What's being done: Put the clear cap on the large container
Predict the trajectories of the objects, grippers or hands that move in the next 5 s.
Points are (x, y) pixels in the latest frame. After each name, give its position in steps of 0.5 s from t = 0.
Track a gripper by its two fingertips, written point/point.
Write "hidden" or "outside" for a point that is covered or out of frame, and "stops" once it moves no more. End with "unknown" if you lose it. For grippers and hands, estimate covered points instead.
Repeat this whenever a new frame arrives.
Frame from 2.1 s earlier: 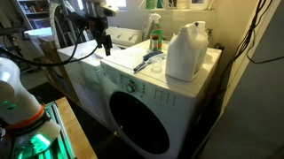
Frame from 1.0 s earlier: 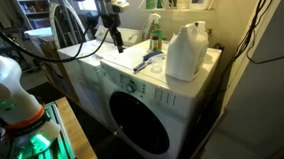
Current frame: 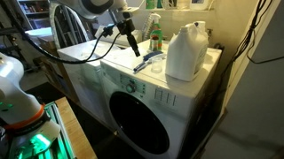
clear plastic cap: (157, 65) (157, 65) (157, 65) (157, 65) (157, 65) (157, 65) (158, 65) (160, 61) (166, 40) (173, 13) (183, 12)
gripper: (139, 56)/(136, 51) (144, 60)/(141, 55) (152, 60)/(148, 55) (155, 61)/(151, 56) (157, 62)/(152, 57) (158, 63)/(154, 58) (159, 63)/(156, 59) (161, 61)/(158, 57) (166, 36)/(162, 34) (174, 6)/(170, 6) (193, 6)/(189, 4)

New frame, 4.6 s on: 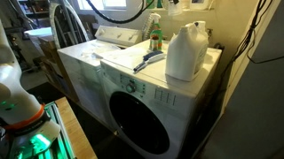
clear plastic cap: (175, 8) (185, 13) (196, 18) (197, 22) (197, 25) stops
gripper: (177, 3)/(173, 3) (196, 8)/(192, 6) (197, 16)/(195, 14) (199, 20)/(197, 17) (195, 24)/(194, 21) (196, 25)/(194, 21) (197, 19)/(194, 15) (201, 11)/(197, 9) (200, 16)/(200, 16) (202, 19)/(201, 19) (201, 19)/(200, 19)

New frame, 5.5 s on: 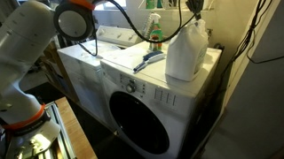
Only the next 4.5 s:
gripper: (199, 20)/(199, 19) (199, 20)/(198, 20) (198, 20)/(197, 20) (198, 20)/(197, 20) (198, 20)/(197, 20) (197, 20)/(196, 20) (197, 20)/(196, 20) (197, 20)/(195, 20) (188, 22)/(187, 22) (169, 26)/(168, 25)

